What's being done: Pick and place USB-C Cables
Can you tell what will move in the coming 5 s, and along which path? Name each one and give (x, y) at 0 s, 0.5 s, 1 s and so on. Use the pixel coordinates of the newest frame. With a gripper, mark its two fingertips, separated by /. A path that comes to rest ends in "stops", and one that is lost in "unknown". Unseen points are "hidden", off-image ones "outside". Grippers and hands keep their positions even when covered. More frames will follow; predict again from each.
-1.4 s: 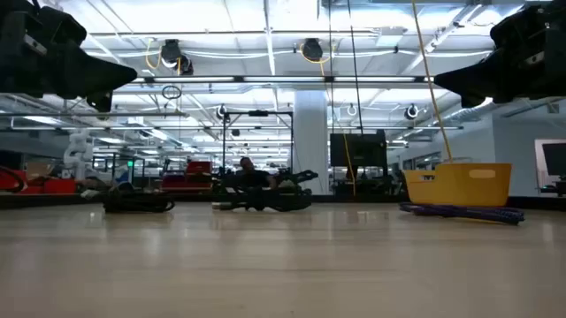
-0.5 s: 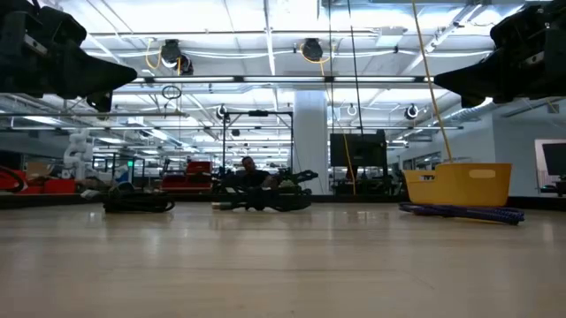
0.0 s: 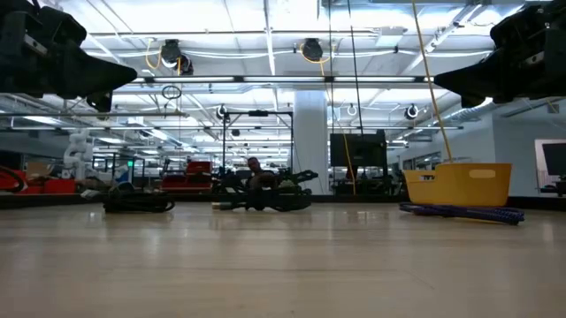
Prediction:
robot's left gripper: (137, 75)/(135, 74) (137, 75)/(135, 74) (137, 75)/(135, 74) (137, 76)/(136, 75) (137, 71)/(136, 70) outside outside outside outside outside outside
robot's right gripper: (439, 88)/(439, 88) (439, 88)/(439, 88) (439, 88)/(439, 88) (439, 88)/(439, 88) (439, 88)/(439, 88) (439, 87)/(439, 87) (439, 87)/(439, 87) (439, 25)/(439, 25) outside outside outside

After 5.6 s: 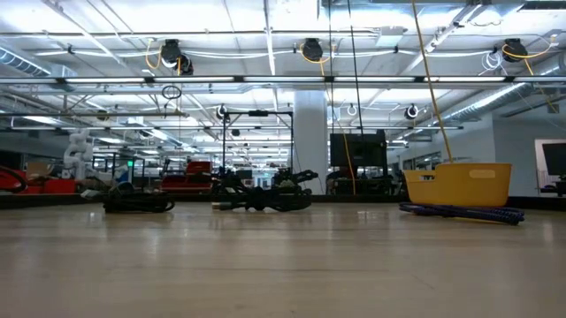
black bundled cable: (139, 203) (139, 203) (139, 203) (139, 203) (139, 203) (139, 203) (139, 203) (139, 203) (139, 203) (137, 203) (143, 192)
robot's left gripper: outside outside outside (154, 44)/(153, 43) (144, 98)/(143, 97) (141, 158)/(137, 158) (145, 193)/(134, 194) (136, 208)/(125, 211) (136, 212)/(124, 216) (135, 213)/(125, 216) (133, 214)/(129, 215)
robot's right gripper: outside outside outside (357, 20)/(357, 20) (358, 16)/(358, 16) (360, 14)/(360, 14) (362, 9)/(362, 9) stops

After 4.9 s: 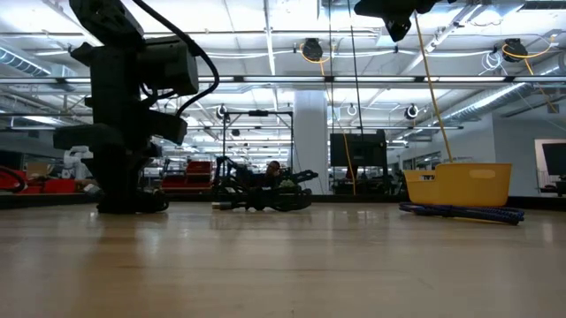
black bundled cable: (133, 203) (187, 146) (241, 89) (259, 54) (268, 49) (284, 54) (291, 41) (311, 45) (321, 49) (321, 47) (321, 43)
robot's left gripper: (133, 214)/(129, 215) (167, 183)/(164, 183) (242, 93)/(240, 93) (264, 47)/(263, 46) (274, 45)/(274, 44) (292, 53)/(292, 51) (296, 36)/(296, 34) (320, 37)/(320, 35) (330, 42)/(331, 41) stops
robot's right gripper: (362, 9)/(362, 9) (363, 16)/(363, 16) (353, 28)/(353, 28) (344, 39)/(344, 39) (333, 52)/(333, 52) (325, 47)/(325, 47) (327, 28)/(326, 32) (328, 25)/(325, 35) (329, 23)/(326, 33) (328, 25)/(326, 30) (328, 26)/(328, 27)

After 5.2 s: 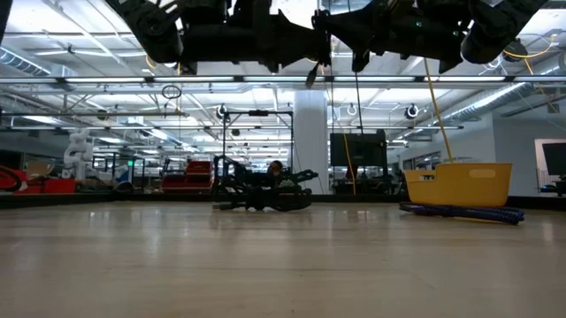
black bundled cable: (321, 42) (332, 29) (340, 18) (354, 40) (375, 87) (377, 96) (396, 106) (415, 112) (424, 131) (427, 161) (429, 179)
robot's left gripper: (325, 43)/(327, 37) (291, 28)/(290, 17) (263, 22)/(261, 11) (265, 20)/(262, 8) (265, 20)/(262, 8) (265, 20)/(262, 8) (265, 18)/(262, 7) (266, 14)/(263, 1) stops
robot's right gripper: (330, 21)/(330, 22) (339, 10)/(339, 10) (340, 3)/(340, 4) (351, 28)/(351, 28) (373, 81)/(373, 81) (375, 90)/(375, 90) (390, 101)/(390, 101) (406, 107)/(406, 107) (419, 117)/(419, 117) (430, 154)/(430, 154) (432, 174)/(432, 174)

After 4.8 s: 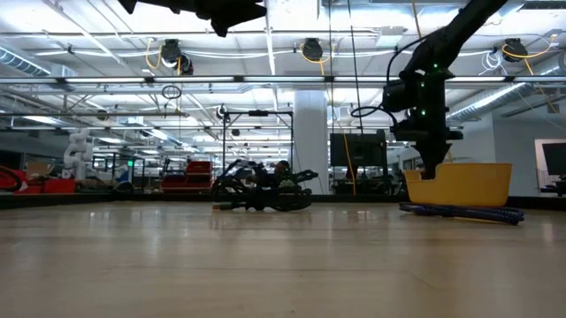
robot's left gripper: (266, 11)/outside (267, 9)/outside (267, 9)/outside (266, 10)/outside (263, 14)/outside (255, 17)/outside (247, 27)/(242, 11) (247, 31)/(243, 18) (252, 22)/(247, 11) stops
robot's right gripper: (432, 168)/(433, 168) (434, 178)/(435, 178) (435, 165)/(440, 163) (428, 121)/(435, 122) (415, 100)/(422, 105) (372, 64)/(375, 71) (346, 57)/(348, 63) (346, 61)/(344, 67) (387, 82)/(390, 87) (408, 96)/(412, 100) (428, 132)/(433, 133)

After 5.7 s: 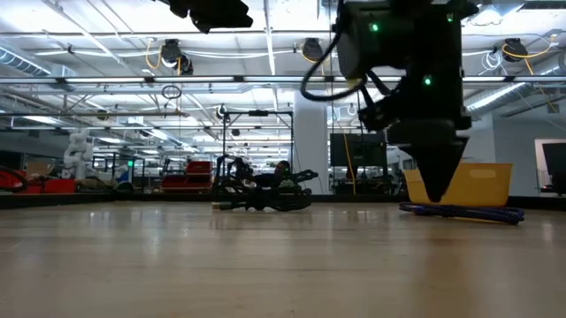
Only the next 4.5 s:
blue braided cable: (461, 213) (459, 212) (458, 211) (457, 211) (451, 159) (458, 55) (434, 17) (423, 20) (412, 42) (417, 70)
robot's right gripper: (438, 185)/(442, 179) (443, 205)/(448, 201) (453, 215)/(454, 214) (446, 209)/(446, 209) (432, 154)/(432, 155) (446, 66)/(447, 67) (425, 18)/(425, 19) (416, 29)/(416, 30) (407, 47)/(407, 48) (410, 72)/(411, 72)

